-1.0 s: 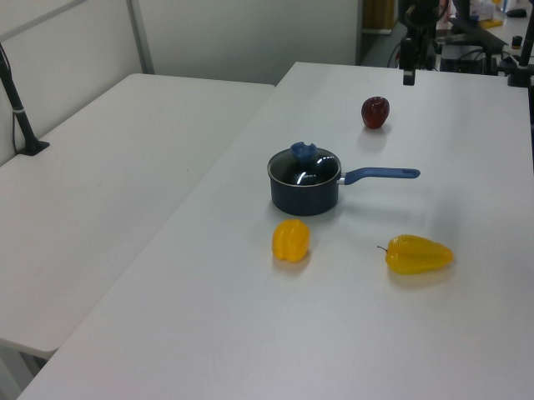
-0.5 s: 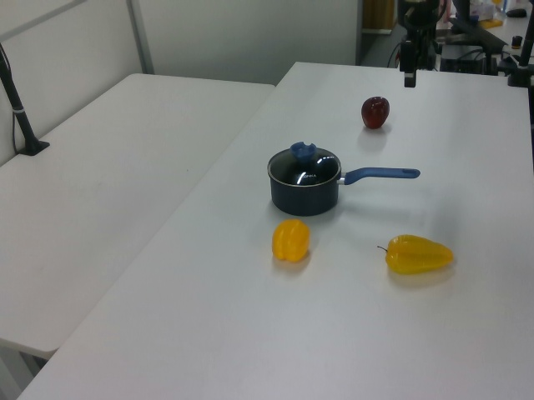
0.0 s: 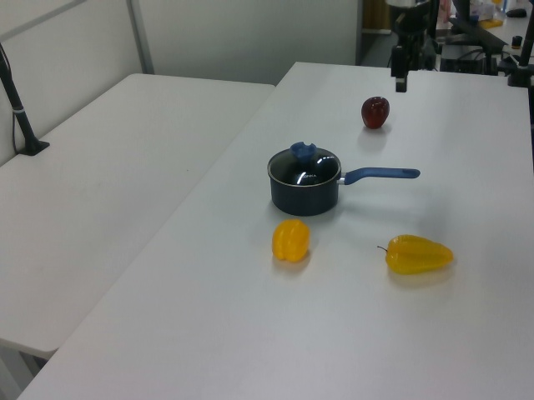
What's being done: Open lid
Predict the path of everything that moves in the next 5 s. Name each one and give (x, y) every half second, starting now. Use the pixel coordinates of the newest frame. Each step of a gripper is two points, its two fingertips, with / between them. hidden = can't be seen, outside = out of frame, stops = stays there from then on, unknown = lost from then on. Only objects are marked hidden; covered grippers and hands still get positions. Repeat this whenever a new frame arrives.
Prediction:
glass lid with blue knob: (304, 165) (304, 165) (304, 165) (304, 165) (304, 165) (303, 165) (305, 164) (324, 149) (368, 127) (373, 145) (365, 162)
gripper: (413, 71)/(401, 91) (376, 92)/(364, 110) (337, 125)/(326, 142) (313, 140)/(302, 157) (310, 141)/(298, 157) (306, 146)/(298, 159) (305, 146)/(298, 157) (320, 123)/(312, 134) (369, 96)/(359, 105) (381, 131)/(371, 140) (369, 145)/(358, 154)

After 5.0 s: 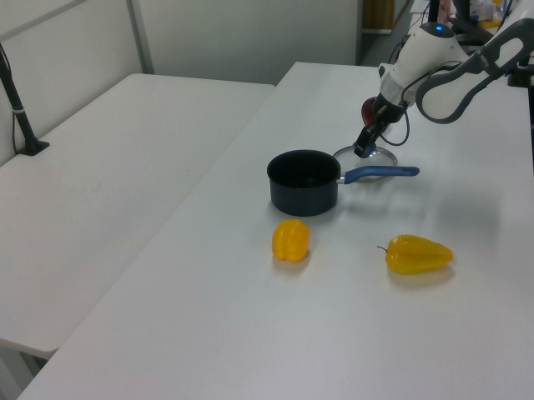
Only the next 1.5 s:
gripper: (369, 145)/(359, 154) (368, 132)/(352, 146) (378, 79)/(361, 92) (402, 64)/(388, 80)

